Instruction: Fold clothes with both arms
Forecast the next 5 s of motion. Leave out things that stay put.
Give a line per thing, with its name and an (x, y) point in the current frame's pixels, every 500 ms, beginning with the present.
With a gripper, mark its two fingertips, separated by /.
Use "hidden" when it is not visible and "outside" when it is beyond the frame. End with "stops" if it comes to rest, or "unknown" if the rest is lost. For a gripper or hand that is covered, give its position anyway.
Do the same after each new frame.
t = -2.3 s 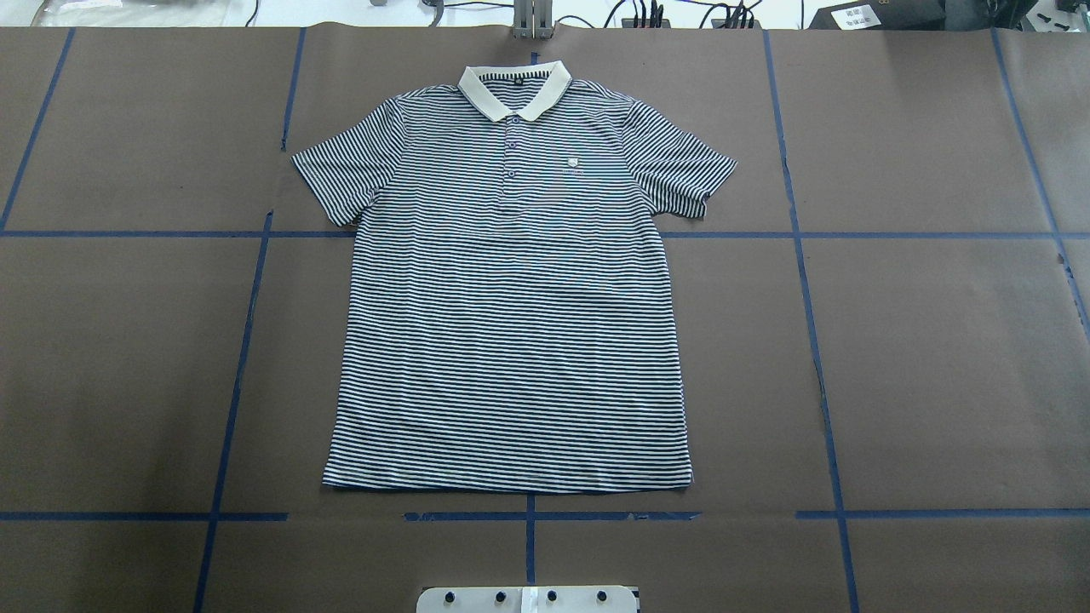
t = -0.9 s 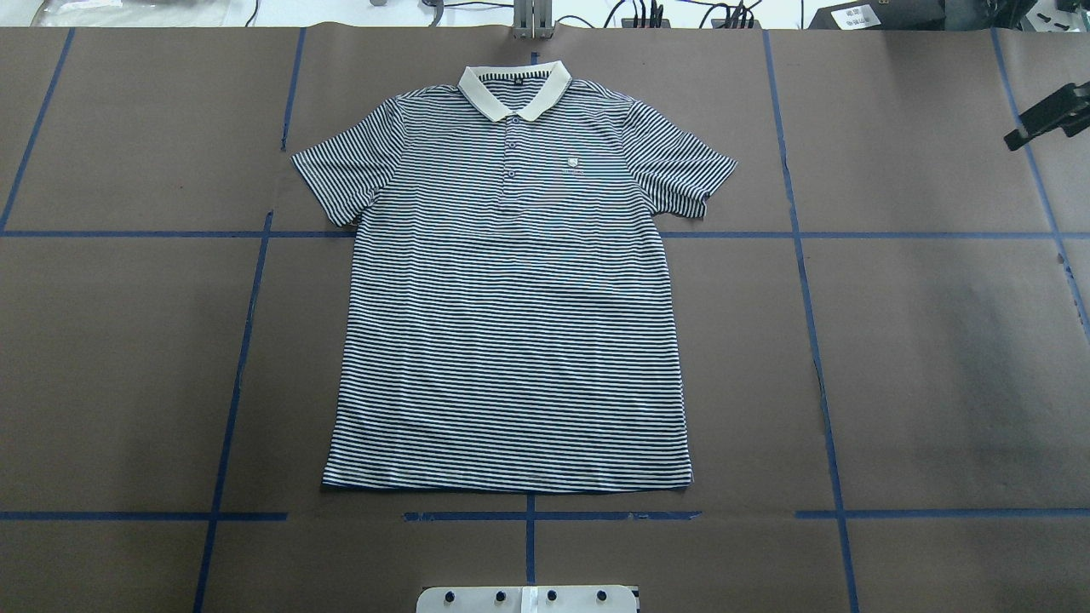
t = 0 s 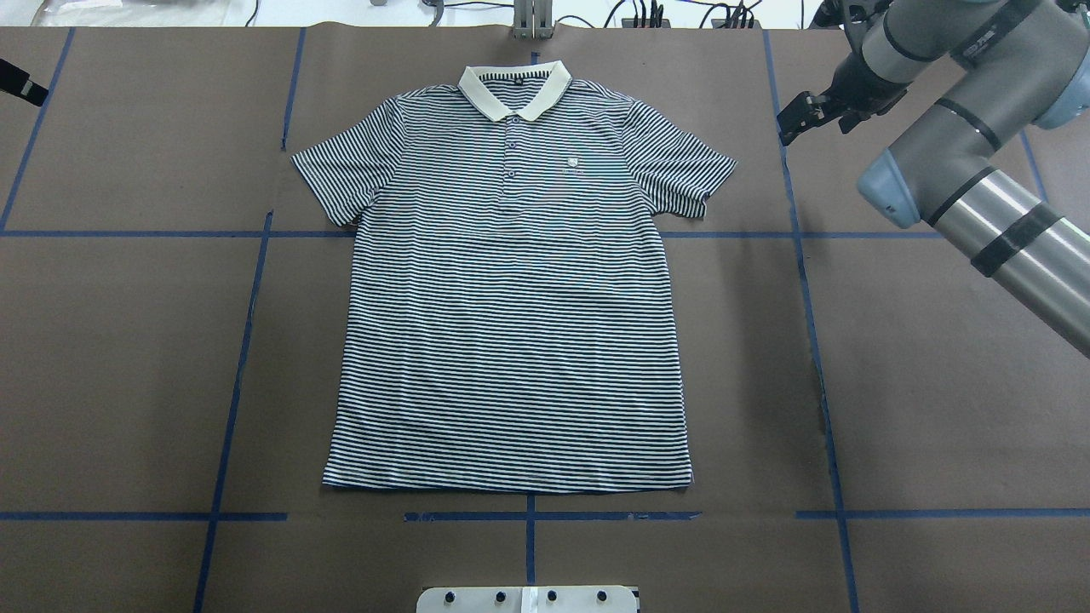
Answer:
robot's left gripper: outside/(44, 97) outside/(46, 94) outside/(46, 95) outside/(45, 94) outside/(45, 93) outside/(46, 92) outside/(45, 92) outside/(43, 92) outside/(54, 85) (102, 87)/(166, 92) (215, 139)/(277, 137)
robot's right gripper: (747, 147)/(800, 142) (714, 158)/(767, 153) (706, 166)/(757, 160) (705, 169)/(751, 164) (720, 171)/(732, 169) (715, 155)/(717, 155) (664, 143)/(666, 142) (586, 135)/(588, 134) (562, 133)/(599, 131) (578, 146)/(642, 146) (684, 170)/(756, 162)

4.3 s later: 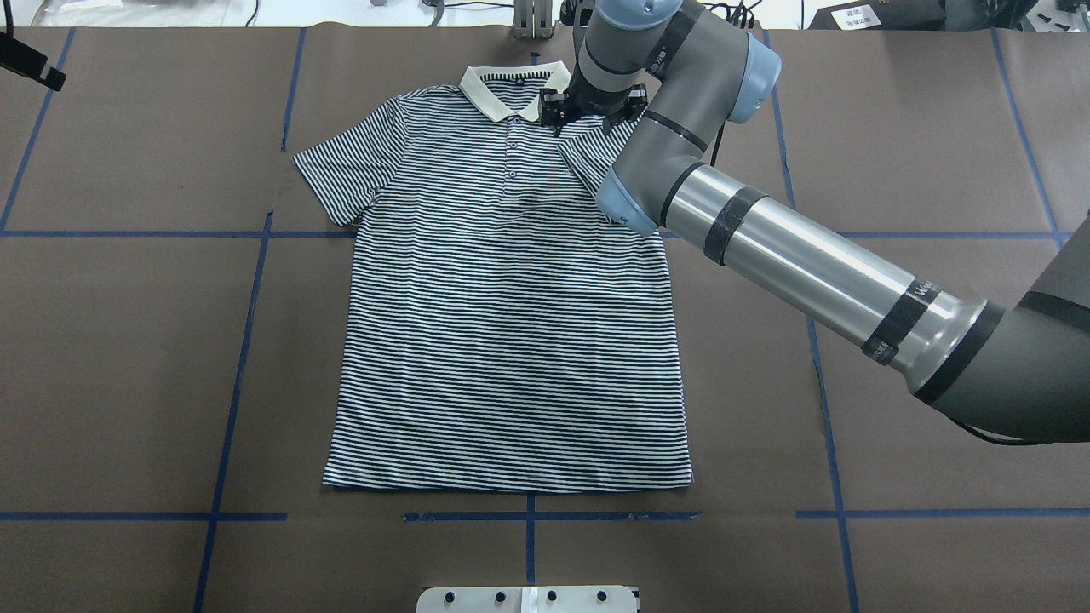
robot's left gripper: (44, 66)/(107, 81) (171, 119)/(235, 119) (252, 146)/(310, 143) (272, 144)/(327, 142) (273, 155)/(327, 154) (281, 155)/(329, 154) (300, 155)/(324, 154) (312, 154)/(322, 154) (325, 149)/(327, 149) (403, 128)/(404, 128) (460, 137)/(461, 137)
robot's right gripper: (557, 137)/(614, 136) (634, 158)/(704, 151) (715, 181)/(789, 176) (716, 187)/(789, 185) (711, 188)/(783, 187) (710, 188)/(783, 187) (712, 189)/(784, 188) stops

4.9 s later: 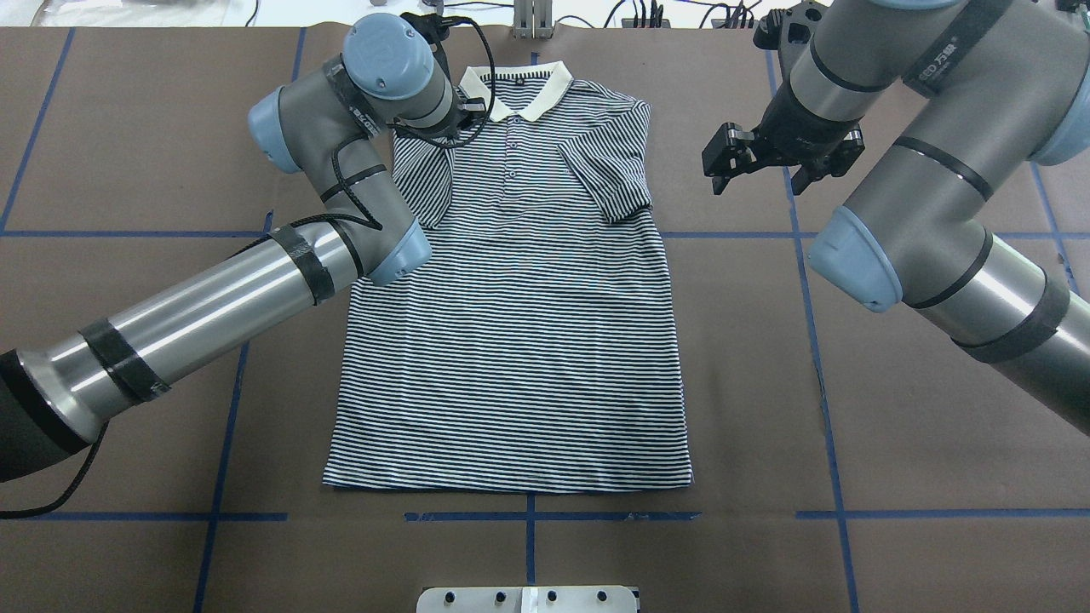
robot's left gripper: (454, 134)/(454, 134) (462, 139)/(480, 136) (415, 153)/(473, 145) (317, 199)/(383, 204) (260, 221)/(331, 228) (264, 217)/(335, 225) (266, 215)/(337, 222) (264, 213)/(336, 220) (264, 210)/(335, 217) (264, 256)/(335, 249) (306, 403)/(372, 378)
robot's right gripper: (718, 189)/(790, 189) (720, 192)/(792, 191) (704, 205)/(776, 208) (663, 301)/(731, 313) (642, 411)/(709, 423) (637, 459)/(703, 468) (641, 467)/(705, 475) (657, 469)/(688, 473) (671, 469)/(673, 469) (667, 463)/(669, 463) (667, 442)/(669, 443)

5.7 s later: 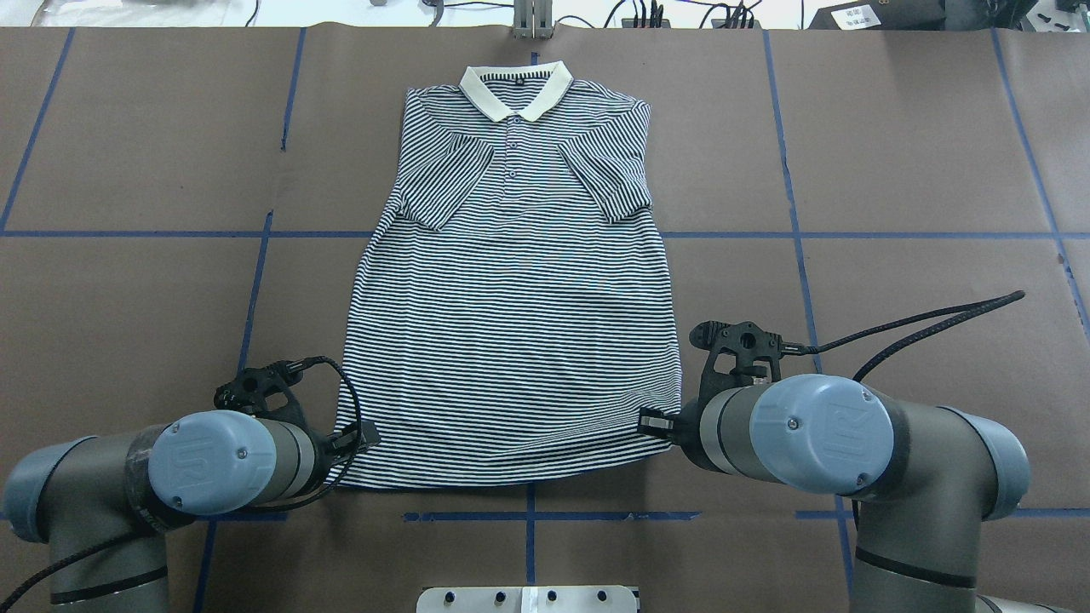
striped polo shirt: (511, 289) (511, 289) (512, 289) (515, 290) (518, 291) (529, 364) (529, 390) (529, 330) (528, 292) (526, 275) (523, 264)
robot's left gripper: (299, 473)/(363, 444) (300, 484)/(364, 456) (312, 484)/(359, 463) (341, 474)/(342, 474) (341, 477)/(342, 477) (343, 546)/(345, 545) (334, 595)/(335, 595) (325, 473)/(327, 473) (328, 338)/(329, 337) (340, 241)/(341, 241) (344, 200)/(345, 200)
robot's right gripper: (668, 430)/(670, 431) (668, 429)/(670, 430) (669, 429)/(671, 429) (670, 429)/(672, 429) (681, 440)/(683, 440) (712, 514)/(715, 514) (719, 538)/(722, 538) (693, 390)/(696, 390) (685, 259)/(687, 260) (669, 188)/(671, 188) (667, 160)/(668, 161)

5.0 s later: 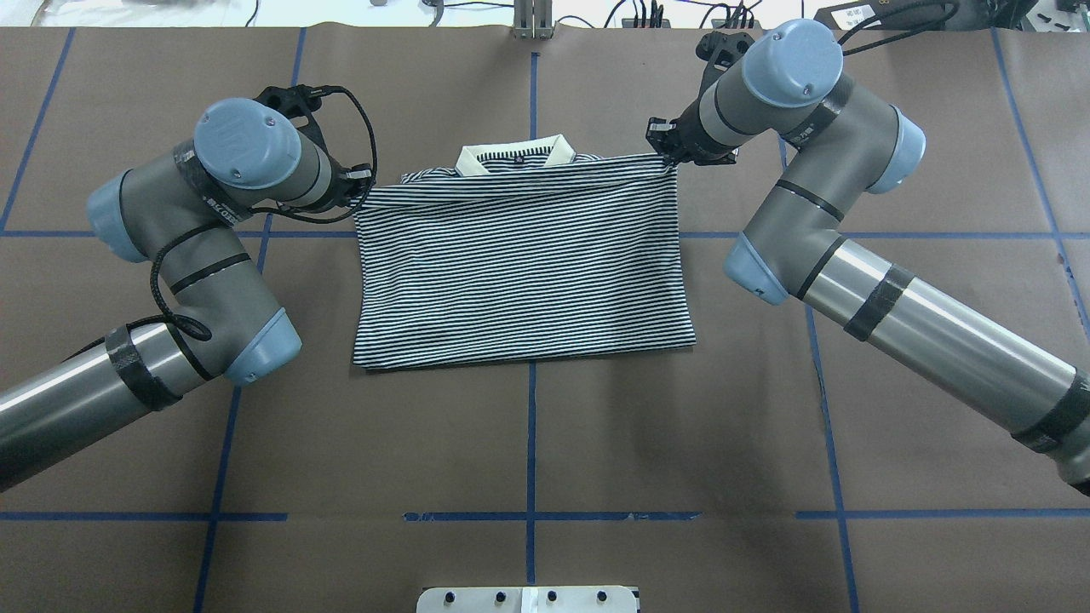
striped polo shirt: (523, 264) (524, 261) (525, 261) (525, 261) (525, 261) (525, 261) (525, 261) (524, 261) (542, 277) (577, 317) (613, 374)
robot's left gripper: (344, 200)/(345, 200) (351, 192)/(352, 191) (357, 187)/(365, 184) (325, 175)/(374, 159) (324, 165)/(386, 144) (324, 164)/(388, 141) (324, 164)/(388, 141) (324, 164)/(388, 141) (326, 164)/(390, 141) (330, 163)/(395, 140) (342, 177)/(407, 153)
robot's right gripper: (667, 160)/(668, 161) (667, 153)/(668, 154) (663, 155)/(665, 155) (658, 164)/(697, 173) (658, 229)/(713, 243) (653, 304)/(712, 314) (649, 322)/(706, 330) (671, 327)/(686, 329) (693, 342)/(694, 342) (740, 454)/(741, 454) (762, 559)/(768, 560)

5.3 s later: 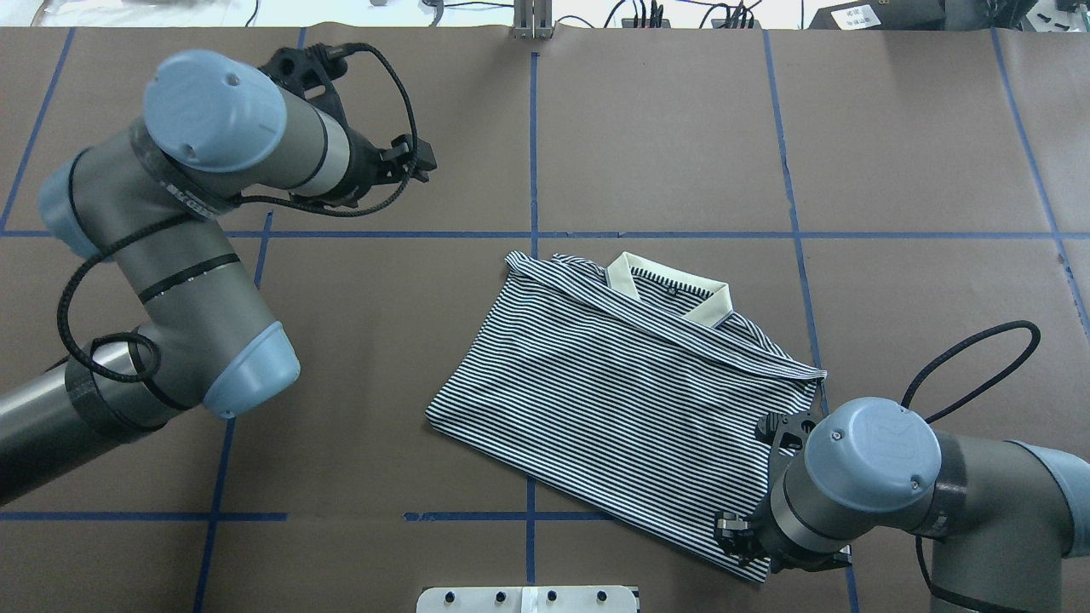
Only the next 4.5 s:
striped polo shirt: (634, 407) (634, 407) (634, 407) (634, 407) (634, 407) (619, 397) (585, 375) (555, 356) (530, 329) (519, 308)
robot's left gripper: (367, 219)/(432, 196) (405, 355)/(465, 325) (412, 416)/(468, 383) (415, 422)/(464, 393) (425, 414)/(452, 397) (440, 402)/(441, 401) (406, 330)/(407, 329) (391, 213)/(393, 212) (433, 151)/(435, 150) (439, 131)/(449, 128)
robot's right gripper: (733, 546)/(767, 554) (680, 386)/(753, 403) (679, 321)/(750, 336) (676, 317)/(747, 333) stops

